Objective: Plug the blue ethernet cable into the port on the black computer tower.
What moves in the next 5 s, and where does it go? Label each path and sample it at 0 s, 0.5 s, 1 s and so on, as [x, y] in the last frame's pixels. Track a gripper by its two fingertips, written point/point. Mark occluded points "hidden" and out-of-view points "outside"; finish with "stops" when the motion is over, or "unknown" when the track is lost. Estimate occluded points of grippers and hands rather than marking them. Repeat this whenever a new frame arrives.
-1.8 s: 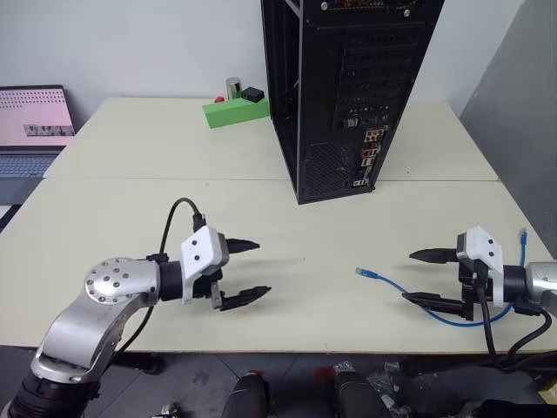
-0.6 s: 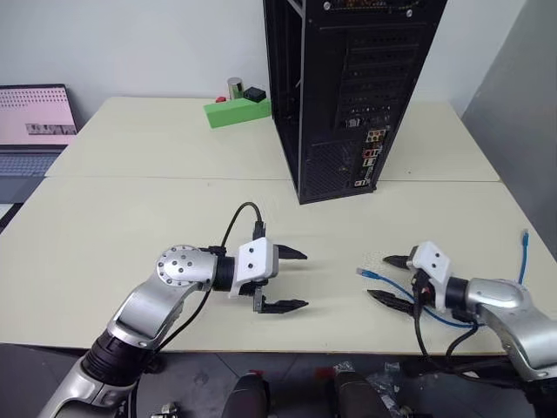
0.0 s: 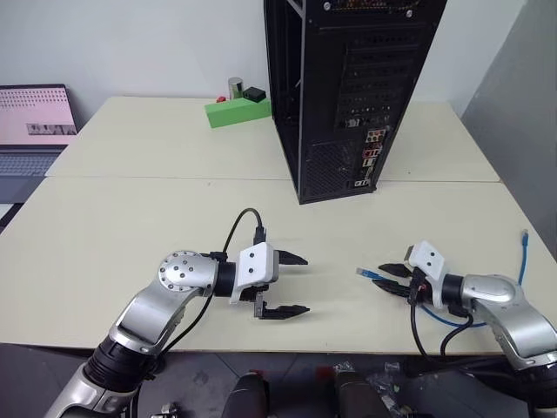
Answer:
blue ethernet cable: [458, 298] [434, 288] [425, 288] [419, 287] [419, 287] [418, 284] [418, 282] [416, 283] [414, 284] [426, 264] [437, 245]
left gripper: [308, 264]/[311, 309] [312, 248]/[315, 288] [319, 257]/[319, 282] [322, 265]/[321, 277] [321, 266]/[320, 274] [321, 260]/[319, 270] [323, 254]/[319, 264] [323, 253]/[319, 263] [323, 252]/[319, 263] [317, 218]/[335, 230] [312, 185]/[352, 198]
right gripper: [378, 267]/[371, 280] [348, 262]/[346, 269] [337, 265]/[336, 272] [331, 267]/[331, 277] [339, 260]/[336, 282] [343, 253]/[333, 283] [326, 253]/[315, 279] [325, 254]/[318, 269] [324, 255]/[321, 261] [353, 212]/[350, 216] [383, 168]/[379, 172]

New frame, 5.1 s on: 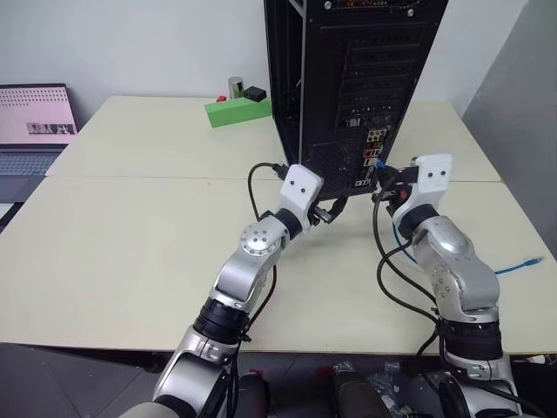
blue ethernet cable: [437, 244] [433, 242] [430, 240] [430, 239] [429, 239] [429, 239] [427, 238] [422, 234] [419, 232] [417, 230] [425, 235]
left gripper: [308, 177]/[349, 192] [304, 171]/[347, 187] [304, 170]/[349, 186] [305, 170]/[351, 185] [305, 170]/[351, 185] [305, 170]/[351, 186] [305, 170]/[351, 186] [305, 170]/[351, 186] [305, 170]/[351, 187] [305, 171]/[351, 187] [297, 173]/[341, 190]
right gripper: [383, 165]/[378, 169] [376, 161]/[371, 165] [375, 157]/[370, 160] [376, 156]/[371, 159] [375, 157]/[370, 161] [375, 157]/[370, 160] [373, 155]/[368, 159] [367, 153]/[361, 156] [363, 152]/[358, 155] [361, 151]/[355, 154] [379, 155]/[361, 167]

